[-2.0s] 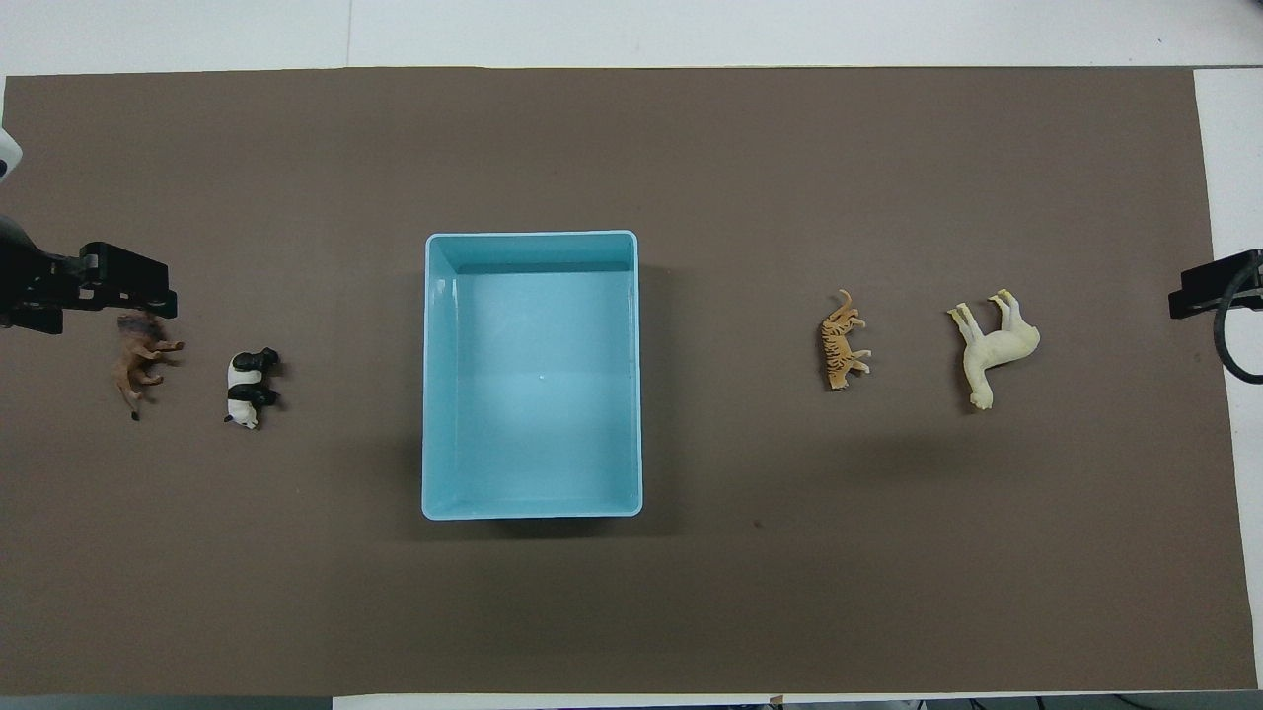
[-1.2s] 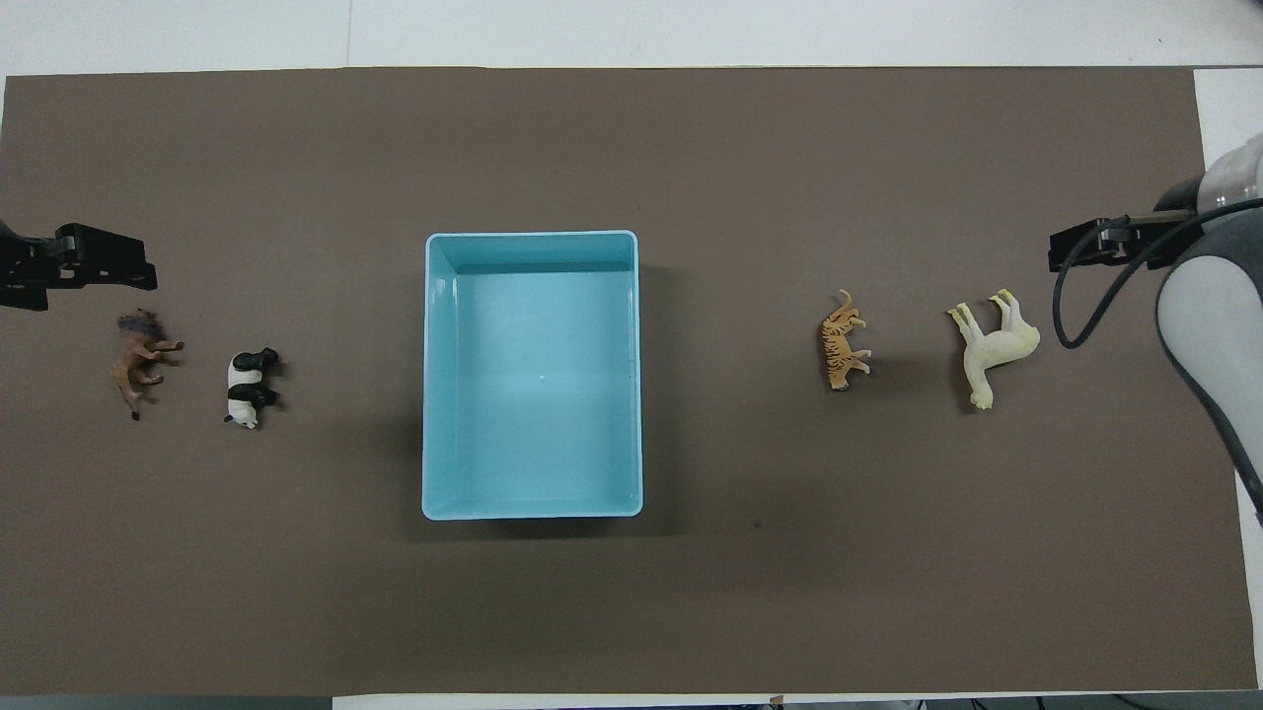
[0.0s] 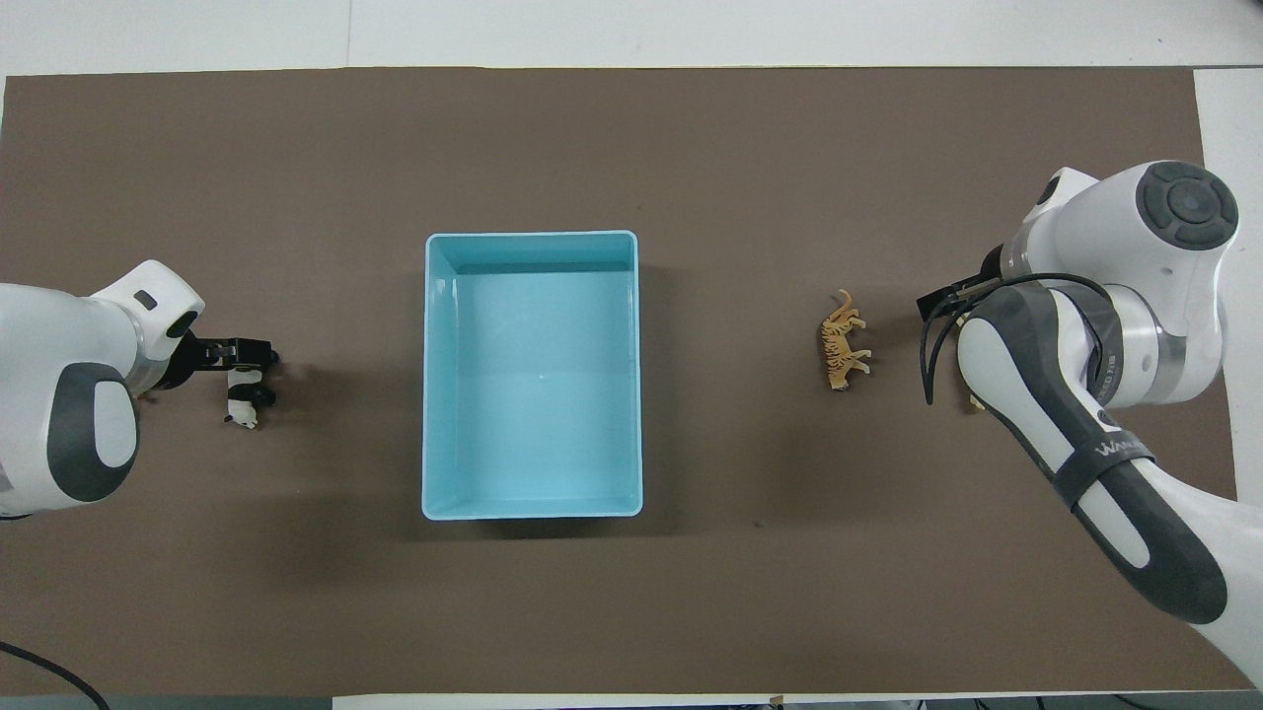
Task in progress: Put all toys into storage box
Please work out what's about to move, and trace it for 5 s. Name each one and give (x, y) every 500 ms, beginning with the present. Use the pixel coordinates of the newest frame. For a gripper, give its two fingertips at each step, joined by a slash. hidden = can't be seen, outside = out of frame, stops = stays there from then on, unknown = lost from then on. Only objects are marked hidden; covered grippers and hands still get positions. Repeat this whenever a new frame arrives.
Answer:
black and white toy panda: (251, 389) (251, 389) (249, 387) (246, 354) (377, 313) (504, 348) (576, 366) (590, 369) hidden hidden (590, 369)
cream toy horse: (993, 345) hidden hidden hidden hidden (1026, 302) (973, 285) (783, 303) (586, 348) (511, 379) (509, 376)
robot's left gripper: (260, 354)/(189, 360) (275, 374)/(207, 379) (275, 378)/(228, 381) (259, 359)/(229, 361) (382, 289)/(348, 302) (527, 339)/(489, 354) (501, 309)/(424, 343) (235, 278)/(151, 291) (186, 291)/(108, 292) (170, 304)/(95, 307) (177, 334)/(107, 335)
robot's right gripper: (997, 289)/(929, 310) (990, 293)/(924, 315) (980, 305)/(916, 326) (968, 313)/(937, 323) (968, 315)/(960, 318) (994, 270)/(986, 272) (971, 228)/(962, 227) (776, 253)/(766, 250) (609, 280)/(599, 276) (534, 327)/(512, 318) (642, 303)/(564, 269)

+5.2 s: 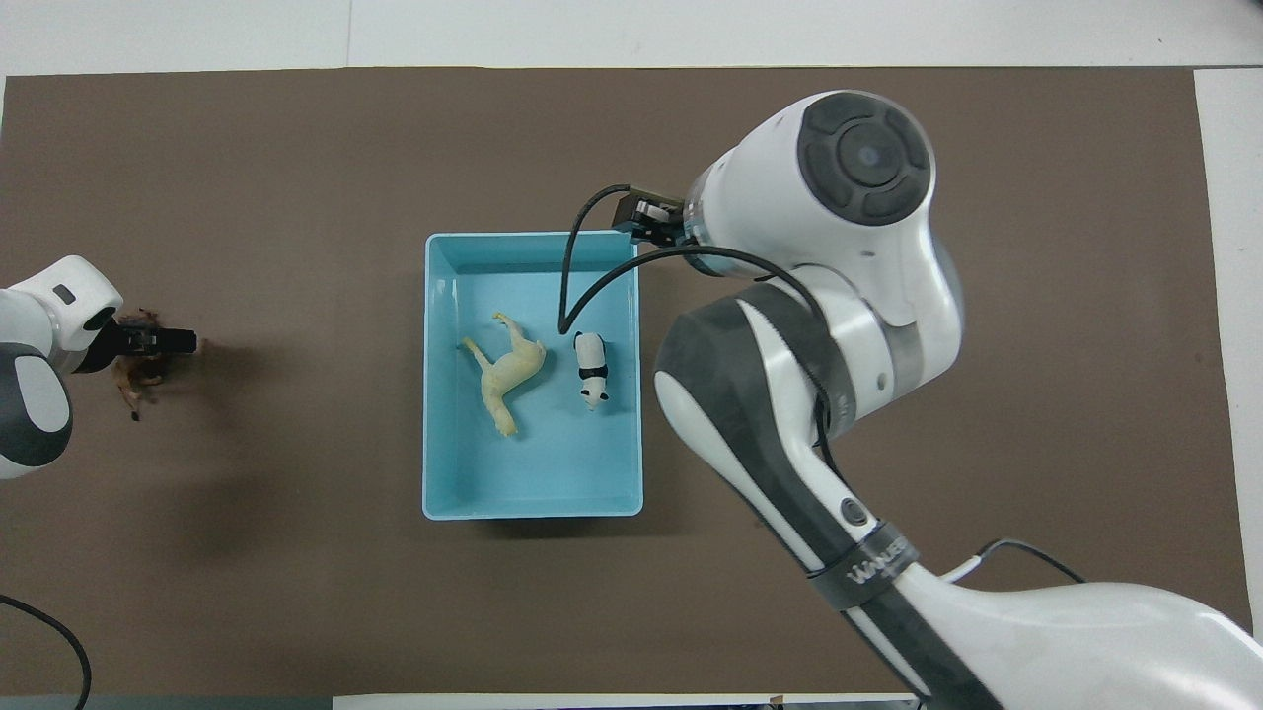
brown toy lion: (142, 359) (142, 359) (144, 346) (239, 317) (413, 324) (493, 375) (470, 398) (470, 398) (470, 398) (472, 400) (483, 410)
orange striped toy tiger: hidden (843, 345) (843, 345) (843, 345) (843, 345) (845, 346) (852, 344) (856, 300) (582, 316) (507, 421) (523, 458)
robot's left gripper: (185, 340)/(116, 340) (189, 348)/(122, 348) (178, 345)/(131, 345) (223, 284)/(173, 293) (491, 295)/(440, 320) (521, 323)/(461, 353) (404, 284)/(322, 324) (205, 336)/(100, 351) (180, 333)/(73, 345) (155, 340)/(48, 351) (158, 339)/(51, 348)
robot's right gripper: (722, 263)/(642, 234) (869, 262)/(788, 258) (914, 321)/(842, 324) (904, 344)/(834, 347) (898, 348)/(830, 351) (878, 354)/(814, 358) (853, 353)/(832, 354) (861, 301)/(839, 299) (594, 319)/(568, 313) (585, 348)/(510, 330) (784, 267)/(696, 262)

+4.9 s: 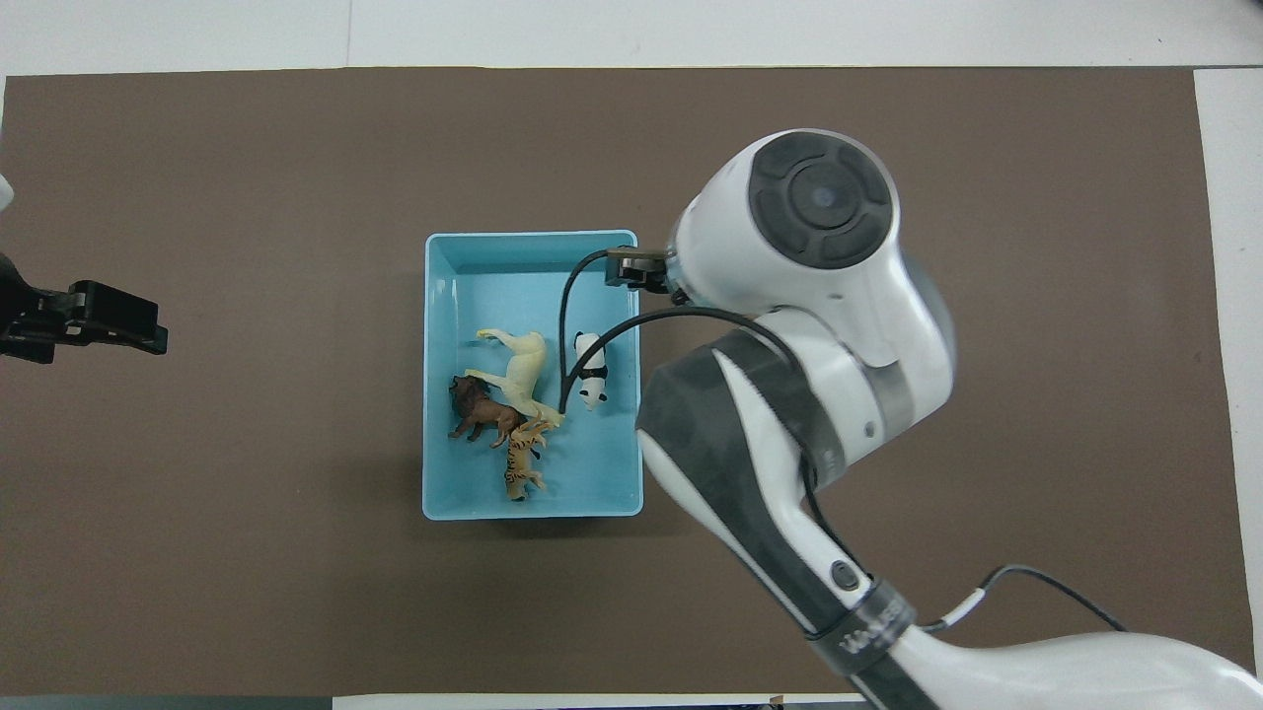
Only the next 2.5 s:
robot's left gripper: (155, 341)/(48, 351) (179, 340)/(73, 346) (166, 324)/(59, 332) (164, 311)/(56, 318) stops
robot's right gripper: (722, 291)/(636, 281) (1012, 225)/(914, 226) (1238, 263)/(1130, 261) (1195, 308)/(1095, 309) (1206, 297)/(1103, 302) (1208, 295)/(1105, 309)

